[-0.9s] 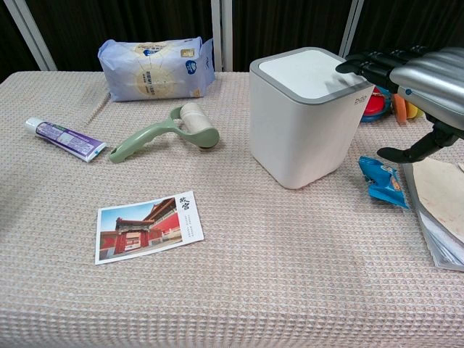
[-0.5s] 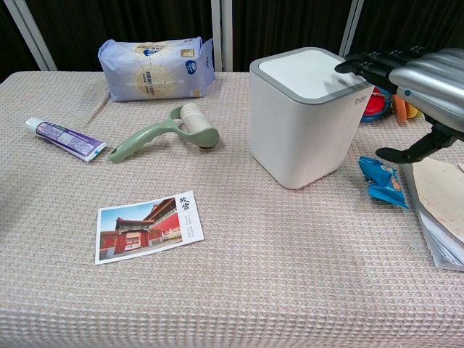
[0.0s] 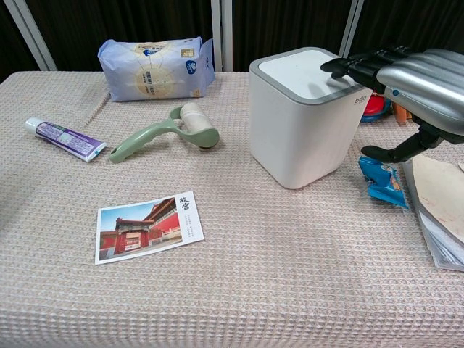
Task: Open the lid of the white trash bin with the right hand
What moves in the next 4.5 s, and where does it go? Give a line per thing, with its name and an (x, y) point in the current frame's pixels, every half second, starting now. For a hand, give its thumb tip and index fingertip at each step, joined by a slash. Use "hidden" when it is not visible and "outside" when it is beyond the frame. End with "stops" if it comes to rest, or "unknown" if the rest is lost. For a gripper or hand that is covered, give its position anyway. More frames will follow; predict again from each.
white trash bin lid: (311, 74) (308, 71) (296, 46) (290, 36) stops
blue snack packet: (383, 182) (383, 182) (383, 182) (383, 182) (383, 182) (395, 189) (416, 168) (405, 68) (334, 55) hidden
right robot hand: (362, 150)/(321, 67) (364, 146)/(329, 61) (399, 127)/(375, 32) (426, 168)/(396, 86) (409, 208)/(373, 142) (387, 207)/(364, 173) (394, 172)/(389, 160) (382, 75)/(379, 61) (328, 59)/(323, 35) (372, 91)/(368, 6)

